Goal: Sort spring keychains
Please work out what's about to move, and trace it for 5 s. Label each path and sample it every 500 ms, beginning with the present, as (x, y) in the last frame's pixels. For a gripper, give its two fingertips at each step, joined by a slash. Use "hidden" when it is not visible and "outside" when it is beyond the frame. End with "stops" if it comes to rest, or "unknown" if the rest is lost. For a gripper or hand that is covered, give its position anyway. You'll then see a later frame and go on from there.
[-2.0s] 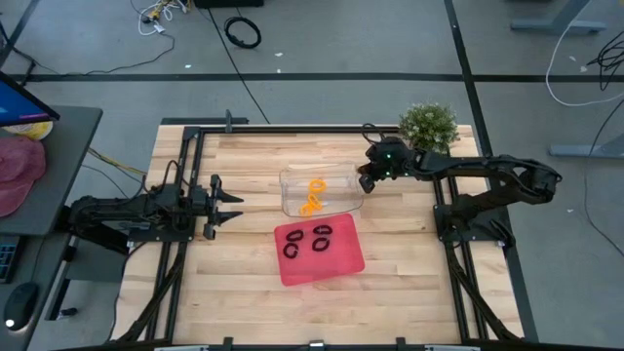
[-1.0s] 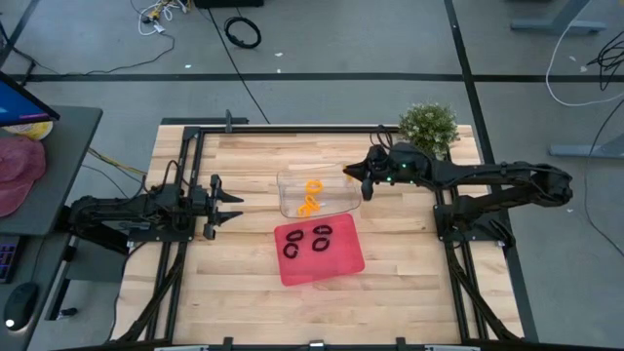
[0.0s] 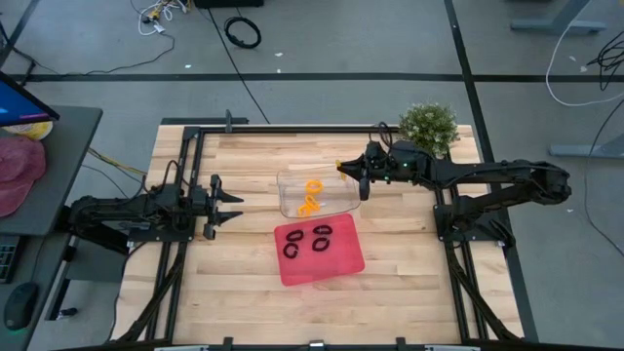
orange spring keychain: (340, 170) (334, 169) (327, 167) (320, 162) (322, 162) (331, 166) (329, 169) stops
robot's right gripper: (338, 168)/(338, 167) (338, 165)/(338, 165) (324, 164)/(324, 164) (317, 158)/(317, 157) (319, 159)/(320, 158) (329, 169)/(329, 168) (329, 169)/(330, 169) (325, 169)/(326, 168) stops

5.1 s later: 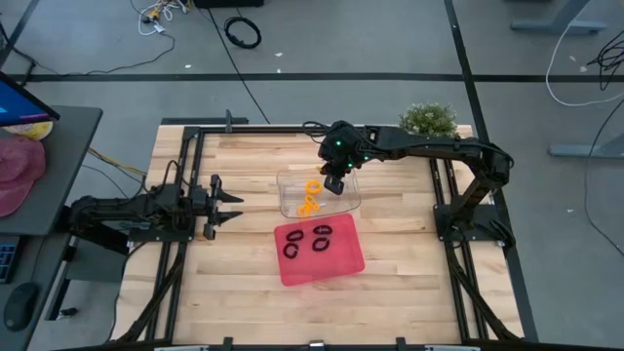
orange spring keychain: (325, 171) (322, 171) (320, 182) (323, 201) (325, 209) stops
robot's right gripper: (323, 173)/(323, 172) (320, 173)/(321, 169) (318, 176)/(321, 166) (318, 176)/(321, 165) (315, 174)/(319, 163) (312, 192)/(314, 180) (352, 188)/(350, 173) (394, 186)/(391, 171) (418, 185)/(417, 169) (414, 191)/(413, 175) (392, 192)/(394, 179)

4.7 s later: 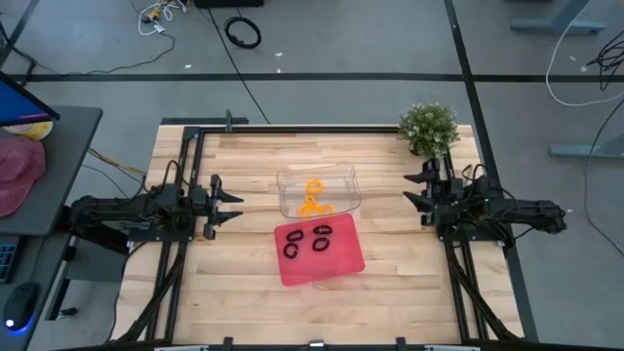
robot's right gripper: (404, 192)/(405, 177) (390, 195)/(391, 182) stops

